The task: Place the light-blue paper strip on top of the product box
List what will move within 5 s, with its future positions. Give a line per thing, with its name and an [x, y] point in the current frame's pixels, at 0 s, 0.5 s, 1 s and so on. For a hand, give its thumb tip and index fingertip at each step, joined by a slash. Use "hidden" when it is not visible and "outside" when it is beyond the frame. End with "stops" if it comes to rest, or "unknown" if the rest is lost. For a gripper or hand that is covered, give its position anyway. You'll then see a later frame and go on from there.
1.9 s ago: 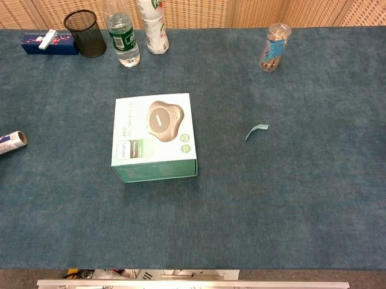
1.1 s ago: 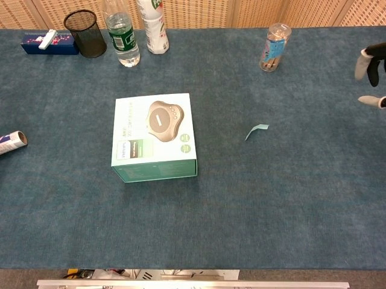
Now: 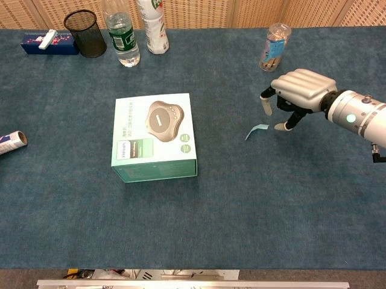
light-blue paper strip: [256, 129] [256, 129] [256, 129] [251, 124] [239, 108] [213, 104] [180, 112] [164, 119] [163, 124] stops
right robot hand: [276, 127]/[269, 114] [265, 128]/[261, 119] [257, 130]/[255, 124] [250, 124]/[249, 122] [240, 107]/[239, 105] [215, 103]/[214, 101] [183, 111]/[182, 109] [167, 118]/[166, 115] [163, 122]/[155, 111] [167, 113]/[154, 96] [177, 113]/[161, 93]

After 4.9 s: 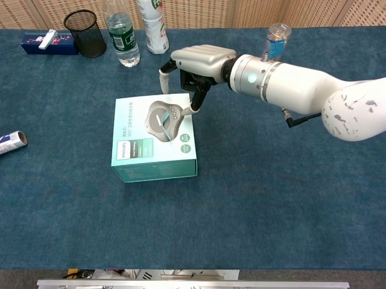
light-blue paper strip: [165, 125] [164, 126] [162, 126] [161, 125] [158, 124] stops
right robot hand: [182, 113]/[165, 93] [161, 114]/[144, 92] [154, 117]/[136, 95] [147, 120]/[128, 98] [142, 123]/[125, 102] [146, 108]/[129, 85] [203, 52]/[190, 40] [286, 16]/[269, 14] [337, 9]/[315, 14] [348, 11]/[326, 23] [355, 14]/[332, 25]
left robot hand: outside outside outside outside outside outside [0, 99]/[5, 68] [25, 111]/[46, 86] [68, 123]/[105, 106] [104, 126]/[138, 114] [116, 133]/[148, 122]

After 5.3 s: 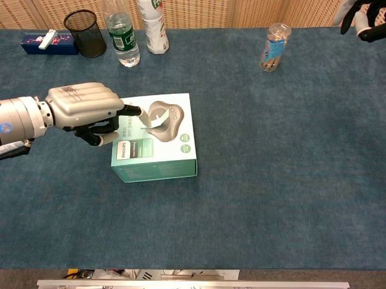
right robot hand: [358, 13]/[335, 25] [361, 13]/[336, 25] [361, 13]/[337, 25] [365, 12]/[340, 24] [370, 12]/[344, 24] [376, 12]/[350, 23] [379, 11]/[352, 22] stops
left robot hand: [118, 135]/[150, 125] [114, 136]/[146, 127] [112, 137]/[144, 128] [111, 131]/[143, 122] [119, 131]/[150, 121] [129, 133]/[161, 123] [131, 133]/[161, 124] [125, 131]/[156, 121] [121, 133]/[152, 123] [117, 133]/[148, 123] [114, 136]/[146, 126]

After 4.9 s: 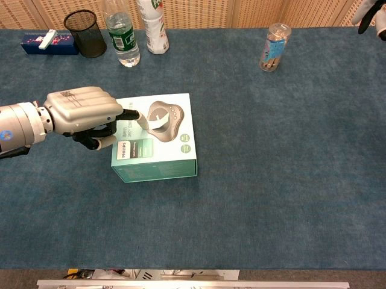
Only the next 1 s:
right robot hand: [380, 11]/[353, 23] [385, 11]/[362, 22] outside
left robot hand: [116, 138]/[147, 129] [108, 128]/[141, 113] [46, 100]/[69, 52]

